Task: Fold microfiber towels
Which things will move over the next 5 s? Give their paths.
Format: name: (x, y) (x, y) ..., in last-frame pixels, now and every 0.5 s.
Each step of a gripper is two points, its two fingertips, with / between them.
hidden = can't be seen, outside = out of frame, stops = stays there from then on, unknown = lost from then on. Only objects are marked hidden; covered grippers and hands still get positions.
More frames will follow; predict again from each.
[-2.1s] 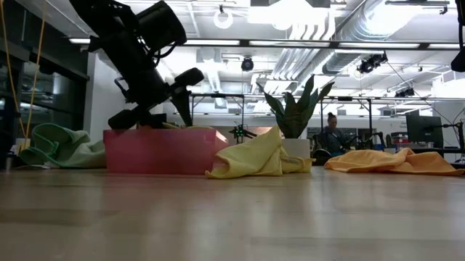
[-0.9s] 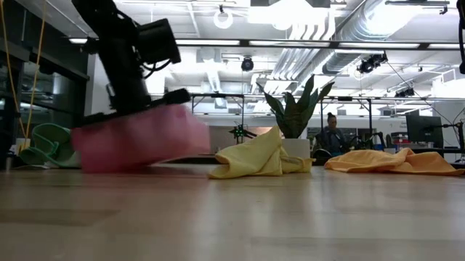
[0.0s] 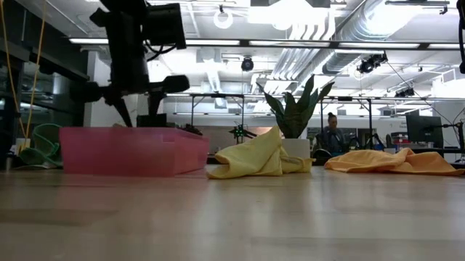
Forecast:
robot's left gripper: (137, 124)/(153, 122) (156, 83)/(170, 80) outside outside outside outside outside outside stops
robot's right gripper: outside outside (450, 71)/(450, 71) (411, 21)/(411, 21) (356, 16)/(356, 17) (387, 93)/(397, 95) (437, 141)/(446, 137) (453, 160)/(457, 155) (461, 171)/(461, 166) outside/(464, 171) (464, 169)/(464, 169)

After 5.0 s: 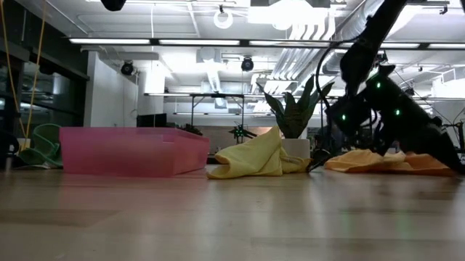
orange microfiber towel: (391, 162) (421, 154) (403, 94) (362, 96) (378, 107) (338, 113) (285, 119) (232, 124) (222, 125) stops
robot's left gripper: outside outside outside outside outside outside outside (135, 50)/(131, 36) (76, 62)/(69, 35) (99, 105)/(104, 97) (108, 120)/(117, 113)
robot's right gripper: outside outside outside outside outside outside outside (281, 9)/(281, 9) (282, 16)/(282, 16) stops

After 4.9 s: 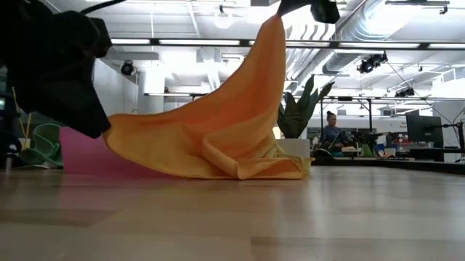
orange microfiber towel: (222, 125) (222, 125) (228, 96) (274, 69) (254, 60) (98, 117) (64, 127) (63, 127) (64, 127) (67, 127) (81, 122)
robot's left gripper: (105, 119)/(113, 112) (109, 123)/(116, 118) (131, 17)/(131, 17) outside outside outside outside outside outside stops
robot's right gripper: (282, 16)/(282, 16) (281, 16)/(281, 16) outside outside outside outside outside (278, 75)/(275, 90) (166, 163)/(170, 154) (181, 187)/(182, 179) (201, 138)/(201, 138)

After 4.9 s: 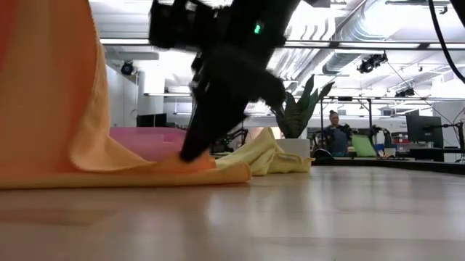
orange microfiber towel: (73, 125) (116, 109) (246, 82) (280, 68) (282, 69) (260, 84) (235, 96) (232, 112) (232, 148) (232, 168) (230, 168)
robot's left gripper: outside outside outside outside outside outside outside outside outside (32, 72)/(32, 72) (60, 76)/(60, 76)
robot's right gripper: (195, 156)/(195, 156) (275, 49)/(275, 50) outside outside outside outside outside outside outside (449, 113)/(449, 113) (432, 125)/(432, 125)

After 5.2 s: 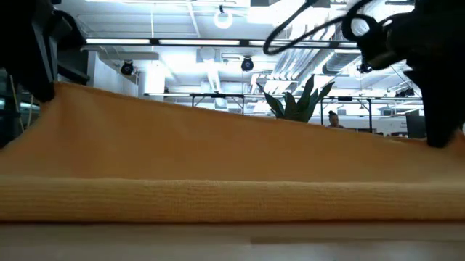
orange microfiber towel: (229, 170) (231, 178) (232, 187) (232, 196) (232, 196) (232, 196) (232, 196) (232, 196) (232, 196) (233, 195) (236, 191)
robot's left gripper: (60, 79)/(60, 79) (50, 114)/(50, 114) (61, 113)/(61, 113) (63, 116)/(59, 117) (70, 72)/(60, 65) (43, 15)/outside (42, 8)/outside (57, 15)/outside (56, 15)/outside stops
robot's right gripper: (438, 146)/(438, 146) (430, 152)/(430, 152) (424, 152)/(424, 152) (423, 151)/(433, 150) (429, 114)/(435, 116) (446, 143)/(432, 146) (435, 160)/(416, 156) (444, 175)/(426, 172) (433, 173)/(420, 171) (386, 149)/(385, 149) (382, 150)/(382, 150)

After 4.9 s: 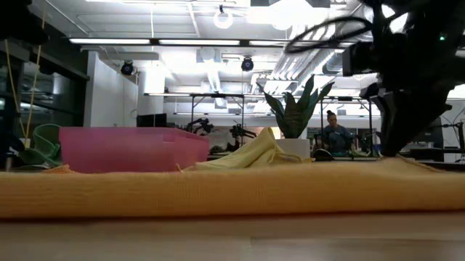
robot's left gripper: (54, 15)/outside (66, 25)/outside (95, 112)/(94, 107) (68, 143)/(68, 139) (66, 136)/(67, 128) (83, 137)/(86, 129) (89, 149)/(92, 143) (82, 155)/(84, 151) (79, 154)/(79, 153) (83, 132)/(83, 132) (88, 130)/(88, 130)

